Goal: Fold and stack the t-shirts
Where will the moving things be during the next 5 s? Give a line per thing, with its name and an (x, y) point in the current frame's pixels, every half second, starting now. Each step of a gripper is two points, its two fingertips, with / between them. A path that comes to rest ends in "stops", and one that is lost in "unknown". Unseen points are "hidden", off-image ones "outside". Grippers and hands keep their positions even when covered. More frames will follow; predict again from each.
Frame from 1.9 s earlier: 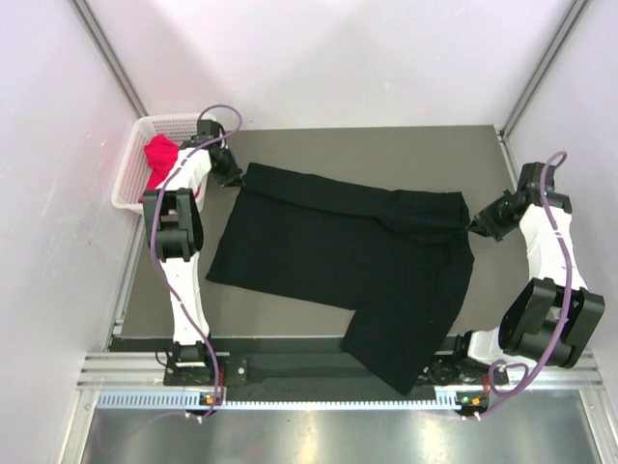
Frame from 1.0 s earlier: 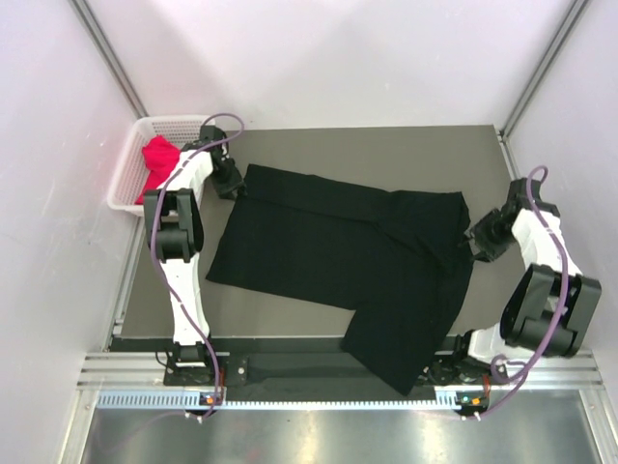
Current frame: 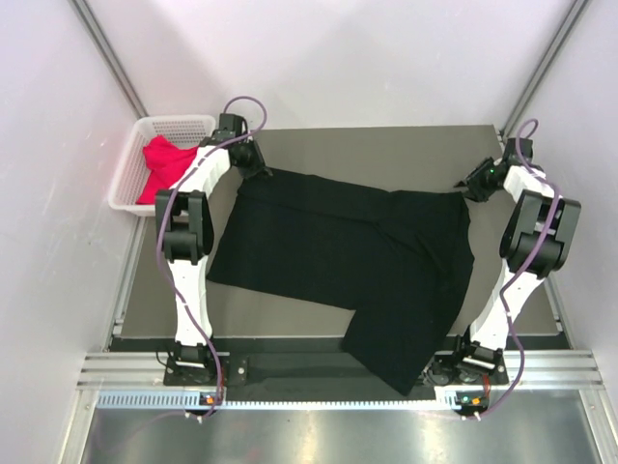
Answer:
robot's left gripper: (267, 176)/(271, 174) (271, 183)/(274, 181) (271, 184)/(274, 182) (271, 193)/(275, 191) (272, 195)/(276, 193) (272, 197)/(275, 195) (268, 194)/(272, 192) (267, 194)/(271, 192) (266, 191)/(269, 190) (261, 187)/(264, 186) (259, 186)/(263, 184)
robot's right gripper: (455, 187)/(460, 194) (456, 193)/(456, 194) (473, 190)/(478, 196) (444, 186)/(454, 189) (399, 246)/(410, 245) (407, 249)/(418, 247) (412, 247)/(425, 244) (420, 238)/(421, 238) (409, 235)/(409, 235) (400, 246)/(400, 246) (396, 262)/(396, 262)

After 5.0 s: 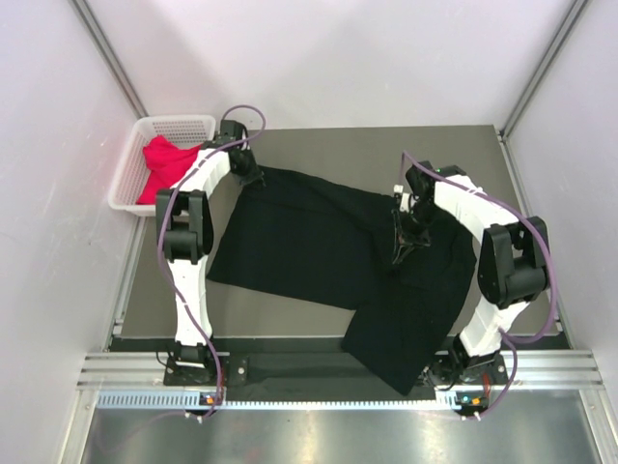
robot's left gripper: (259, 186)/(263, 184) (263, 182)/(266, 180) (268, 184)/(271, 182) (267, 184)/(270, 182) (267, 185)/(270, 182) (267, 184)/(270, 182) (267, 184)/(270, 182) (267, 184)/(270, 182) (267, 184)/(270, 182) (258, 187)/(267, 182) (249, 195)/(255, 192)
robot's right gripper: (396, 261)/(396, 261) (410, 225)/(421, 231) (468, 199)/(476, 210) (466, 202)/(472, 212) (470, 208)/(470, 208) (472, 216)/(477, 221) (469, 205)/(480, 216) (478, 213)/(479, 213) (489, 201)/(489, 201) (489, 189)/(502, 198) (458, 190)/(477, 198)

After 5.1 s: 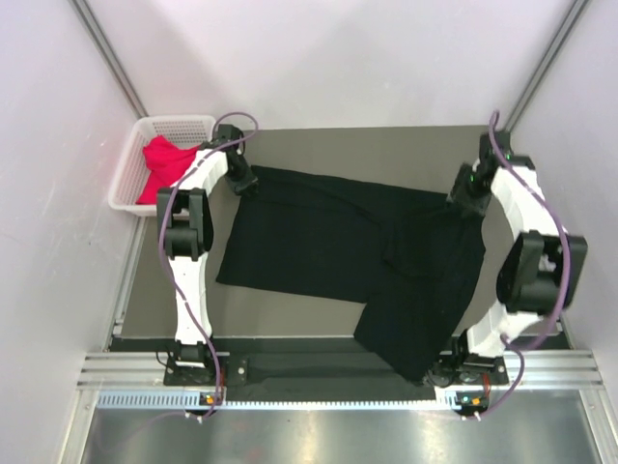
robot's left gripper: (249, 195)/(255, 192) (256, 202)/(262, 199) (345, 234)/(353, 233) (372, 252)/(380, 255) (378, 254)/(387, 259) (378, 256)/(386, 260) (363, 234)/(372, 235) (367, 239)/(376, 240) (361, 237)/(370, 239) (336, 222)/(344, 222) (309, 212)/(317, 211)
robot's right gripper: (450, 206)/(464, 213) (422, 259)/(438, 269) (436, 265)/(447, 271) (435, 267)/(447, 274) (433, 266)/(447, 275) (432, 265)/(441, 271) (431, 268)/(431, 268) (440, 254)/(440, 254) (445, 266)/(447, 268) (412, 235)/(424, 236) (376, 250)/(385, 248)

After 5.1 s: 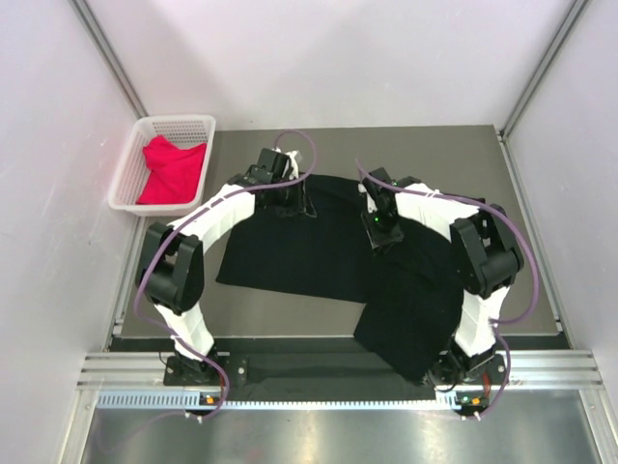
black t-shirt: (367, 256) (367, 256) (367, 256) (367, 256) (367, 256) (367, 256) (367, 256) (369, 253) (372, 247) (378, 237) (383, 229)
robot's left gripper: (307, 215)/(315, 214) (302, 214)/(310, 212) (294, 210)/(302, 208) (288, 207)/(295, 205) (278, 194)/(286, 191) (273, 193)/(280, 190) (264, 196)/(271, 193) (261, 194)/(267, 191) (258, 194)/(264, 191) (260, 193)/(269, 189) (255, 164)/(266, 160)
robot's right gripper: (375, 252)/(384, 250) (381, 255)/(387, 253) (387, 258)/(387, 258) (382, 259)/(383, 259) (382, 257)/(394, 255) (459, 197)/(473, 209) (470, 202)/(483, 213) (479, 194)/(480, 195) (480, 188)/(480, 189) (472, 159)/(472, 160) (472, 151)/(473, 151)

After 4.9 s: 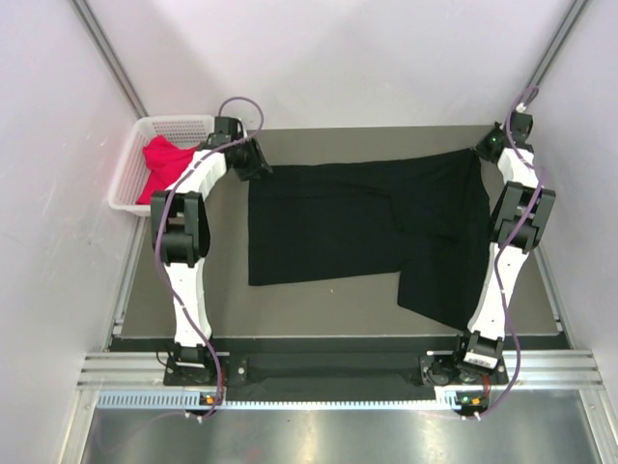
black t-shirt: (383, 229) (383, 230) (381, 227) (376, 220) (372, 215) stops
robot's left gripper: (259, 176)/(270, 171) (247, 156)/(259, 154) (251, 168)/(258, 167) (249, 161)/(249, 161) (234, 154)/(252, 148) (232, 151)/(255, 141) (278, 227)/(295, 222) (257, 264)/(274, 260) (257, 269)/(274, 265) (255, 268)/(271, 264) (252, 267)/(268, 262)
robot's right gripper: (473, 149)/(474, 150) (470, 158)/(470, 158) (470, 156)/(470, 157) (468, 151)/(469, 152) (461, 136)/(469, 149) (492, 141)/(516, 164) (415, 222)/(441, 233) (403, 235)/(415, 236) (375, 201)/(389, 199) (383, 209)/(391, 207) (386, 213)/(389, 213)

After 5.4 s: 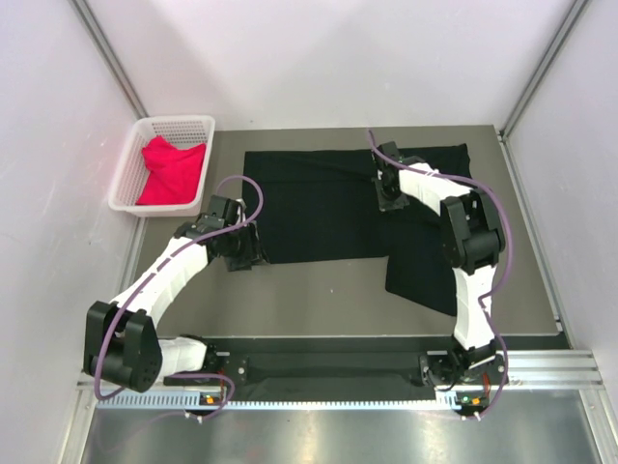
robot's left gripper: (252, 267)/(267, 262) (252, 268)/(267, 263) (251, 269)/(267, 264) (248, 268)/(263, 262) (235, 275)/(256, 266) (236, 273)/(252, 265) (239, 263)/(246, 259) (242, 261)/(242, 261) stops
robot's right gripper: (388, 213)/(389, 213) (377, 212)/(382, 212) (404, 215)/(413, 216) (437, 228)/(444, 232) (441, 212)/(459, 221) (451, 239)/(472, 253) (470, 260)/(486, 278) (470, 285)/(483, 308) (466, 300)/(476, 314) (462, 270)/(474, 280) (461, 272)/(472, 280)

